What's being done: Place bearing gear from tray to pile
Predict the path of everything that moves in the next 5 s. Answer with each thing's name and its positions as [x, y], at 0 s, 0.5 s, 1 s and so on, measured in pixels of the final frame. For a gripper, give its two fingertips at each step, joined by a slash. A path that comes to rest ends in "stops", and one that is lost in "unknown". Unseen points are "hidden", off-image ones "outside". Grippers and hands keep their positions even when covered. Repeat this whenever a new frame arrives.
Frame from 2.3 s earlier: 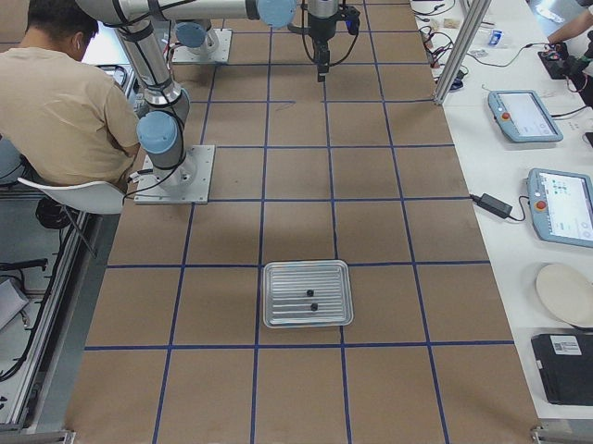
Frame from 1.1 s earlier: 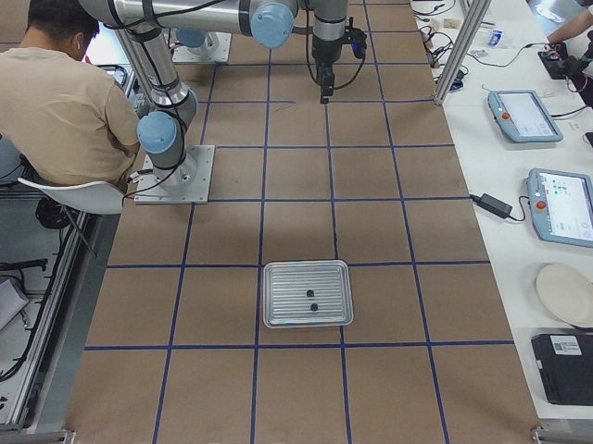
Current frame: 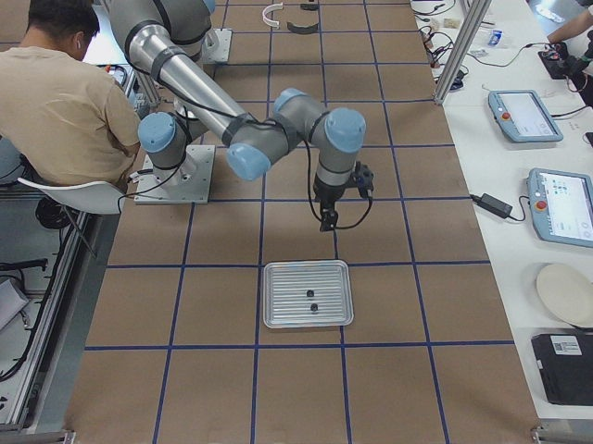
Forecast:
small black bearing gear: [310, 293] hidden hidden hidden hidden hidden hidden hidden [339, 232] [330, 177] [321, 122]
robot's right gripper: [317, 224]/[322, 252] [311, 266]/[316, 293] [307, 276]/[312, 299] [309, 283]/[312, 300] [308, 285]/[312, 301] [309, 288]/[311, 300] [309, 290]/[311, 297] [314, 283]/[315, 289] [340, 213]/[341, 219] [346, 132]/[346, 136] [324, 89]/[323, 93]

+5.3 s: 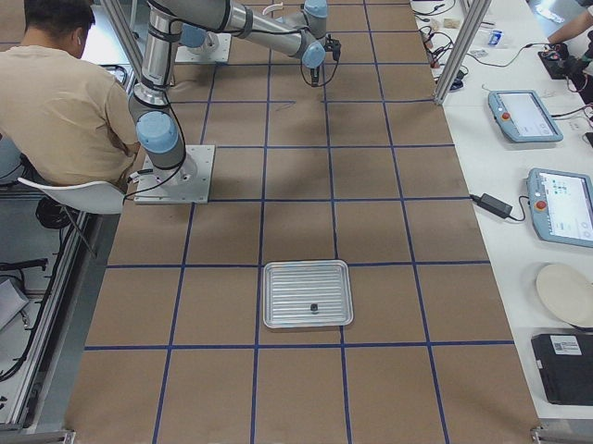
small black bearing gear: [315, 85] hidden hidden hidden hidden [315, 92] [316, 90] [317, 87] [324, 57] [331, 22] hidden
small black bearing gear: [314, 306] [314, 306] [314, 306] [314, 306] [314, 306] [314, 306] [314, 306] [314, 306] [315, 308] [315, 310] [329, 280]
robot's left gripper: outside/[313, 0] outside/[313, 4] [315, 14]/[316, 26] [315, 49]/[315, 62] [317, 69]/[316, 81] [318, 79]/[317, 90] [318, 82]/[317, 91] [318, 84]/[318, 88] [331, 59]/[330, 62] [334, 20]/[334, 23] [320, 5]/[320, 8]
robot's right gripper: [314, 82]/[314, 86] [327, 82]/[327, 95] [348, 127]/[351, 146] [345, 191]/[349, 214] [324, 256]/[328, 283] [315, 287]/[319, 311] [313, 294]/[316, 311] [313, 296]/[317, 313] [311, 303]/[313, 313] [311, 305]/[312, 311] [322, 284]/[324, 290]

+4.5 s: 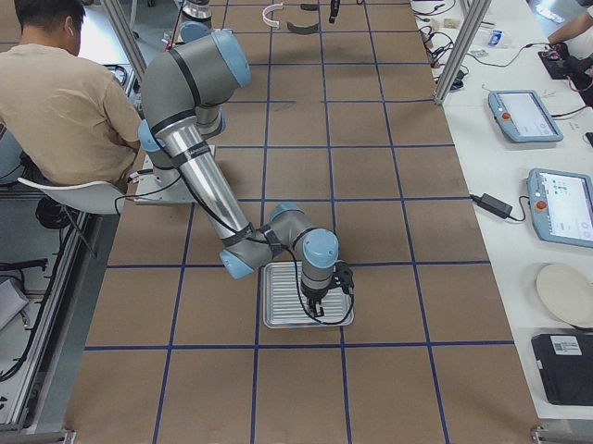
small black bearing gear: [315, 310] [329, 279] [331, 230] [326, 170] [321, 110] [319, 88] stops
robot's left gripper: [334, 19]/[333, 22] [319, 5]/[320, 8] [308, 9]/[309, 12] [306, 14]/[306, 17] [306, 16]/[306, 19] [307, 9]/[309, 17] outside/[323, 5] [332, 11]/[334, 23] [330, 43]/[329, 56] [325, 66]/[324, 77] [324, 79]/[322, 89]
robot's right gripper: [311, 305]/[312, 311] [323, 282]/[325, 288] [351, 192]/[352, 197] [342, 110]/[342, 114] [320, 85]/[320, 89] [328, 79]/[326, 89] [348, 88]/[349, 107] [335, 74]/[337, 93] [330, 69]/[333, 87] [330, 68]/[335, 86] [332, 63]/[334, 81]

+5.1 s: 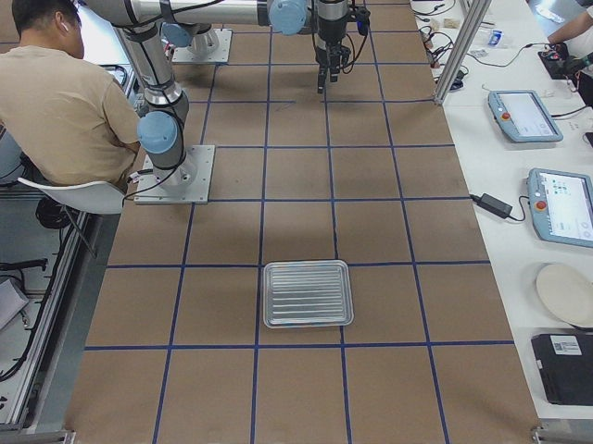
robot's left gripper: [324, 80]/[322, 90] [323, 85]/[321, 92] [322, 86]/[321, 92] [322, 86]/[322, 89] [333, 67]/[333, 69] [342, 20]/[343, 23] outside outside [307, 6]/[307, 8] [304, 10]/[305, 11] [303, 13]/[303, 15]

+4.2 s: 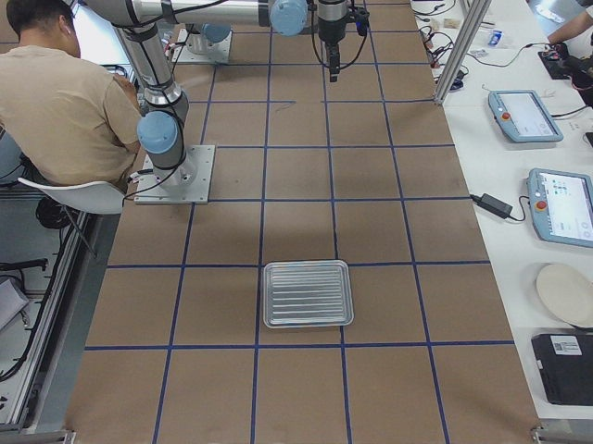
robot's left gripper: [305, 8]/[306, 9] [303, 12]/[304, 13] [303, 13]/[303, 15] [302, 14]/[303, 16] [303, 12]/[303, 15] outside/[310, 5] outside outside outside outside outside

